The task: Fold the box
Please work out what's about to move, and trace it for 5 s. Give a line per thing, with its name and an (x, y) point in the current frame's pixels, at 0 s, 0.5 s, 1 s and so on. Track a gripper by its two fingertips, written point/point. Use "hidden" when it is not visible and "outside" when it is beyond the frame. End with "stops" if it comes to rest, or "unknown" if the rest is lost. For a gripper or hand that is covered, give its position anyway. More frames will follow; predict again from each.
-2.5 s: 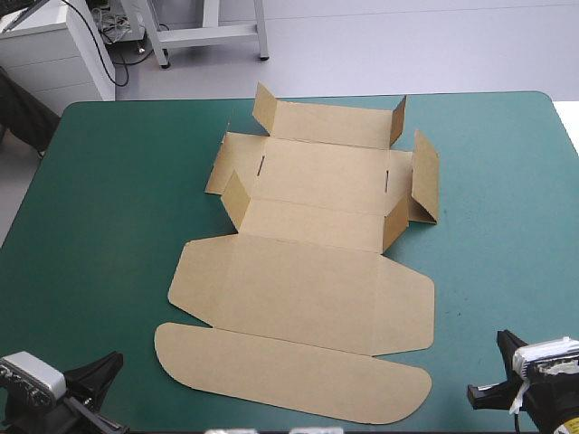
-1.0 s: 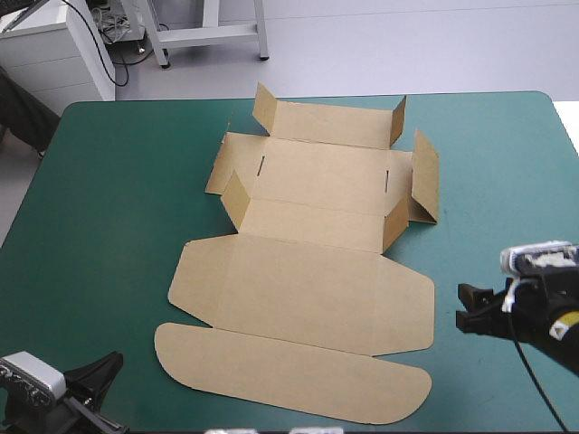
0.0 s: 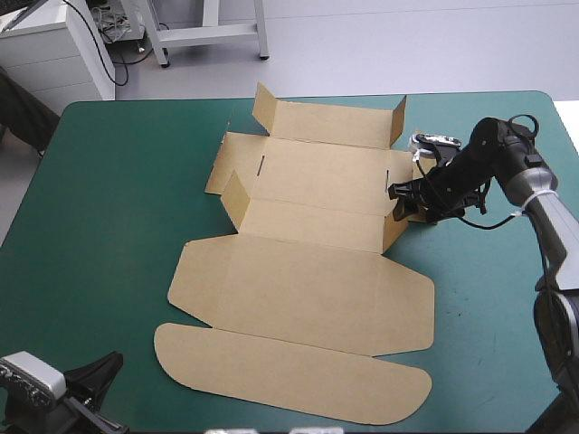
brown cardboard box: (308, 257) (308, 257) (326, 268) (330, 277) (315, 279) (278, 308) stops
right gripper: (396, 217)/(424, 216) (393, 225)/(410, 225) (393, 227)/(401, 225) (377, 213)/(382, 210) (349, 191)/(354, 187) (299, 223)/(301, 218) (300, 229)/(302, 215) (299, 211)/(302, 196) (324, 149)/(332, 136) (404, 179)/(417, 166) (462, 280)/(474, 274)

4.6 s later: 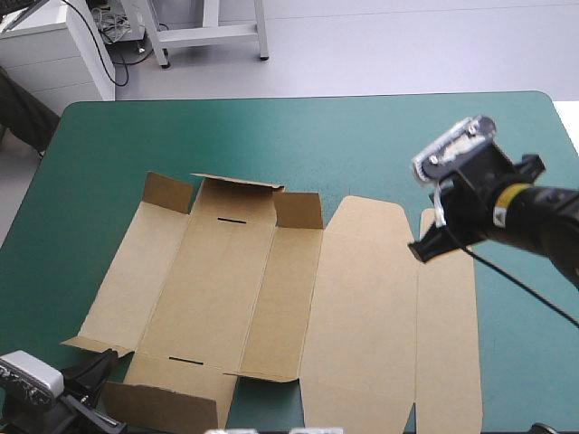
left gripper: (110, 350)/(117, 354) (110, 350)/(117, 354) (109, 350)/(119, 355) (101, 346)/(145, 370) (90, 316)/(130, 333) (78, 263)/(107, 265) (66, 247)/(99, 250) (55, 234)/(84, 240) (60, 235)/(71, 253) (87, 250)/(95, 268) (112, 265)/(111, 277)
right gripper: (432, 199)/(447, 186) (472, 310)/(483, 305) (473, 338)/(479, 334) (472, 338)/(479, 334) (470, 339)/(477, 335) (468, 341)/(474, 336) stops

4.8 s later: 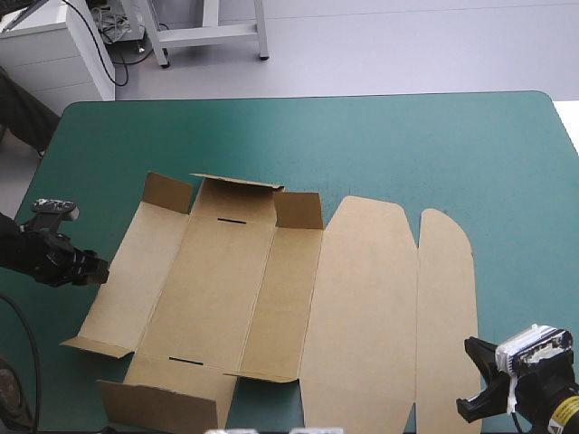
brown cardboard box: (281, 309) (282, 307) (283, 304) (284, 301) (302, 291) (295, 298) (289, 309) stops
left gripper: (106, 265)/(105, 278) (120, 264)/(119, 275) (134, 263)/(133, 272) (147, 262)/(147, 269) (181, 226)/(180, 231) (223, 200)/(221, 205) (253, 192)/(252, 199) (251, 198)/(250, 205) (250, 199)/(249, 206) (245, 200)/(244, 208) (240, 202)/(239, 209)
right gripper: (466, 342)/(472, 337) (465, 342)/(471, 337) (464, 342)/(470, 337) (463, 342)/(470, 337) (463, 342)/(470, 337) (463, 342)/(470, 337) (463, 342)/(470, 337) (463, 338)/(471, 333) (461, 321)/(492, 310) (440, 253)/(475, 245) (416, 191)/(448, 188)

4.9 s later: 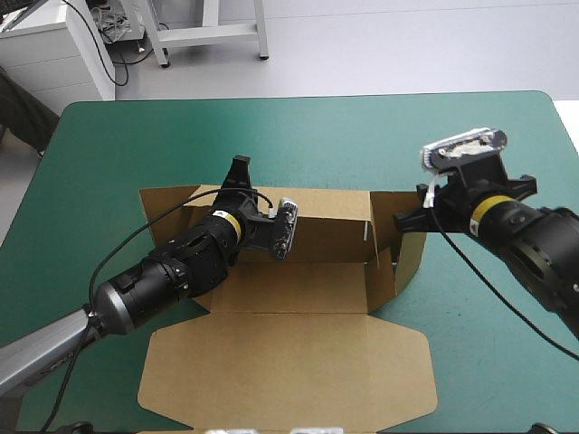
right gripper: (420, 189)/(453, 185) (402, 200)/(428, 199) (384, 211)/(402, 212) (382, 214)/(388, 214) (384, 267)/(387, 266) (372, 267)/(377, 265) (361, 265)/(367, 262) (351, 262)/(359, 259) (348, 257)/(359, 253) (344, 252)/(358, 248) (344, 247)/(359, 244)

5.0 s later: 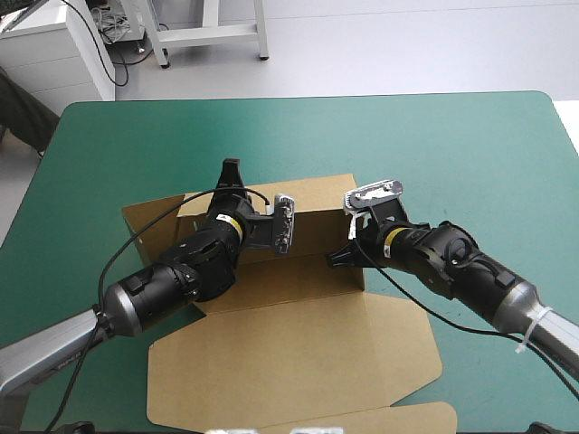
brown cardboard box: (282, 311) (288, 309) (285, 303) (306, 290) (326, 276) (346, 263) (351, 280) (356, 298) (359, 308) stops
left gripper: (239, 197)/(240, 206) (243, 186)/(249, 235) (251, 199)/(258, 253) (197, 204)/(216, 241) (143, 209)/(175, 229) (91, 214)/(134, 219) (97, 251)/(126, 255) (104, 288)/(119, 292) (108, 310)/(114, 314) stops
right gripper: (345, 247)/(359, 244) (345, 237)/(352, 235) (338, 226)/(344, 223) (355, 204)/(362, 202) (372, 183)/(379, 181) (389, 163)/(396, 161) (394, 182)/(402, 180) (399, 202)/(408, 199) (399, 197)/(417, 193) (400, 172)/(428, 168) (400, 198)/(425, 194)

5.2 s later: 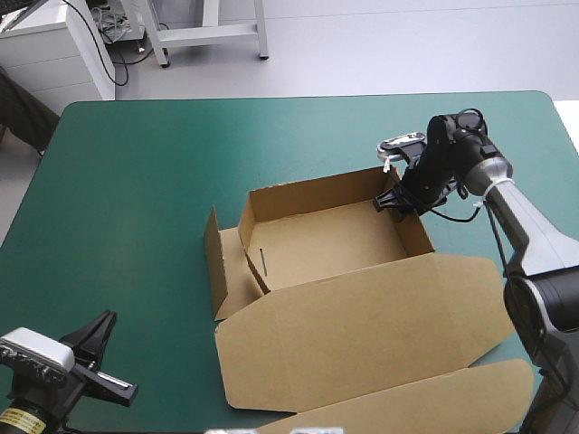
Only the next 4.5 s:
brown cardboard box: (359, 308) (360, 308) (369, 273) (374, 250) (371, 250) (368, 250) (368, 250) (370, 251) (374, 251) (374, 259)
left gripper: (108, 311)/(114, 314) (108, 311)/(114, 314) (97, 308)/(126, 320) (92, 293)/(134, 308) (97, 256)/(137, 265) (106, 223)/(142, 227) (136, 208)/(158, 216) (192, 206)/(197, 211) (225, 205)/(226, 210) (238, 192)/(238, 198)
right gripper: (397, 217)/(421, 212) (404, 223)/(414, 220) (427, 182)/(436, 180) (442, 156)/(451, 154) (440, 156)/(449, 154) (438, 156)/(447, 155) (438, 156)/(447, 155) (438, 157)/(447, 155) (439, 157)/(448, 155) (431, 163)/(440, 160)

